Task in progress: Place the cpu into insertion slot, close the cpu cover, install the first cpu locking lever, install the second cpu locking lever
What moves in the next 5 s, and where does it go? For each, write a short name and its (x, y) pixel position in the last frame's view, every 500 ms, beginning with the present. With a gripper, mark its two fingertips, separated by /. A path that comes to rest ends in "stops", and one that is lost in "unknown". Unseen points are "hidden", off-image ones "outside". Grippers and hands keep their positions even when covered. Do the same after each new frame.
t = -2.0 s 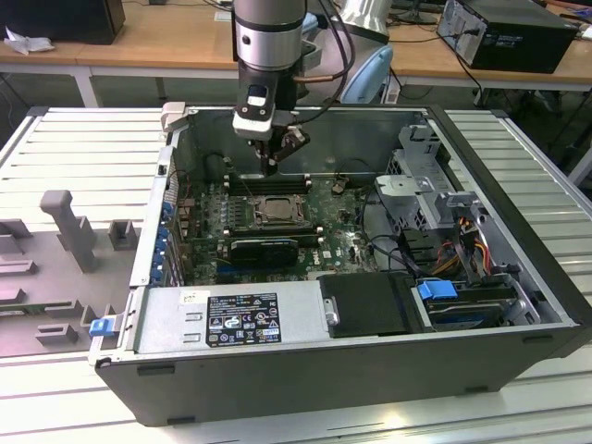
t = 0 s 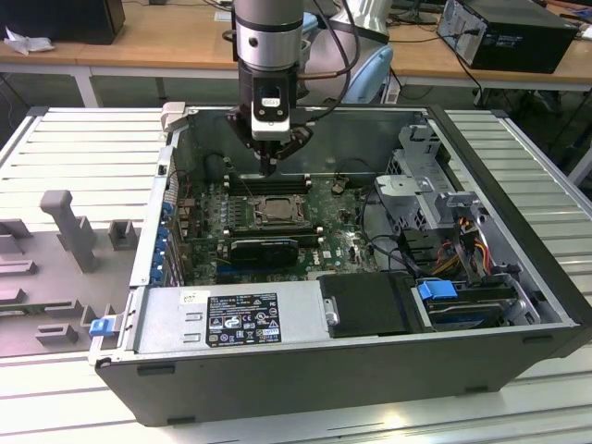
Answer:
gripper: (268, 185)/(267, 185) (267, 185)/(267, 185) (267, 185)/(267, 185) (266, 185)/(266, 185) (266, 185)/(266, 185) (260, 185)/(260, 185) (256, 187)/(256, 187) (247, 191)/(247, 191) (230, 193)/(229, 193) (226, 191)/(226, 191) (226, 187)/(225, 187)

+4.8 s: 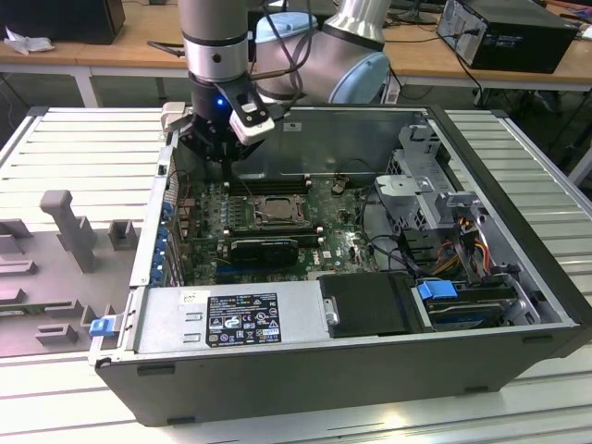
metal cpu locking lever: (242, 182) (244, 182) (245, 181) (247, 180) (248, 180) (250, 179) (250, 179) (251, 179) (255, 179) (264, 184) (273, 188)
gripper: (226, 189)/(225, 189) (227, 186)/(227, 186) (231, 186)/(231, 186) (234, 186)/(234, 186) (237, 186)/(236, 186) (240, 186)/(239, 186) (242, 186)/(242, 186) (243, 186)/(242, 186) (247, 186)/(246, 186) (257, 187)/(257, 187) (267, 188)/(266, 188)

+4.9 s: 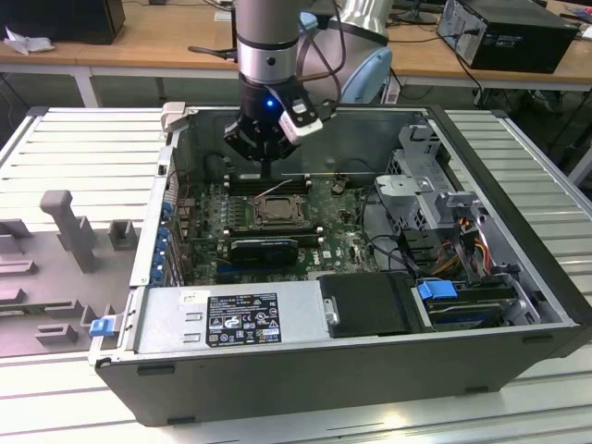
gripper: (266, 187)/(265, 188) (270, 191)/(269, 191) (273, 192)/(273, 192) (278, 193)/(278, 193) (283, 197)/(282, 197) (283, 199)/(283, 199) (284, 200)/(284, 200) stops

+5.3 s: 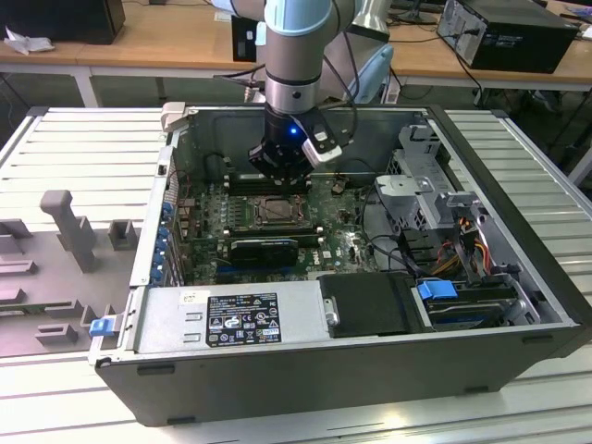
gripper: (285, 204)/(284, 204) (285, 196)/(285, 196) (285, 196)/(285, 196) (286, 198)/(285, 198) (286, 198)/(285, 198) (286, 201)/(286, 201) (287, 191)/(287, 191) (289, 200)/(288, 200) (291, 220)/(291, 220) (287, 225)/(287, 225) (276, 228)/(275, 228)

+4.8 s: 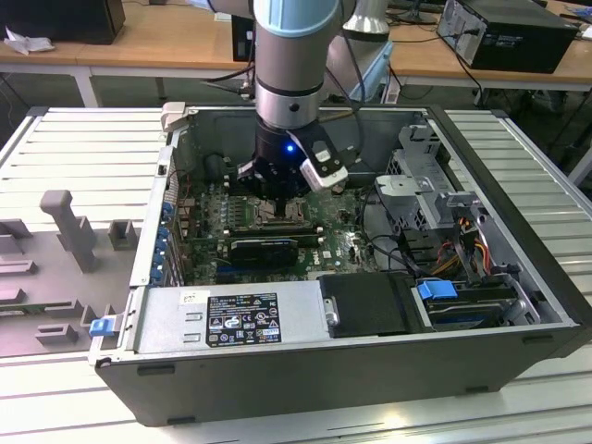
gripper: (281, 226)/(281, 226) (273, 231)/(272, 231) (271, 231)/(270, 232) (270, 238)/(270, 238) (266, 239)/(266, 239) (261, 238)/(261, 238) (256, 238)/(255, 238) stops

